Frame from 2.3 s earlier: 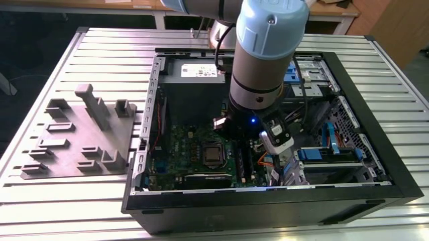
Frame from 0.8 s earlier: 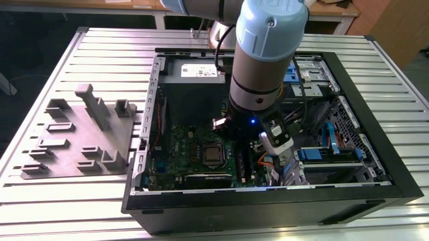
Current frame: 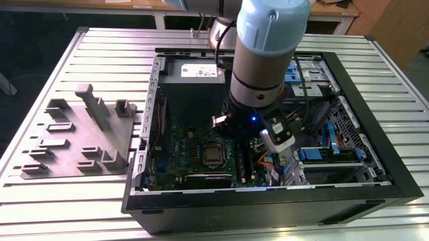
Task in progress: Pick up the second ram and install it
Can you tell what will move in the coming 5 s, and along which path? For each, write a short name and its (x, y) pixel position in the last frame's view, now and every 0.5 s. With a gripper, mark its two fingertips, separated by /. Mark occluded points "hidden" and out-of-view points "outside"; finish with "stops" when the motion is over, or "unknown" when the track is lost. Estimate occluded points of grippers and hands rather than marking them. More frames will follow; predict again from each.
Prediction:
gripper: (245, 146)/(238, 146) (246, 143)/(239, 143) (246, 143)/(239, 143) (244, 143)/(240, 143) (242, 143)/(242, 143) (242, 143)/(242, 143) (242, 143)/(242, 143) (242, 141)/(242, 141) (242, 139)/(242, 139) stops

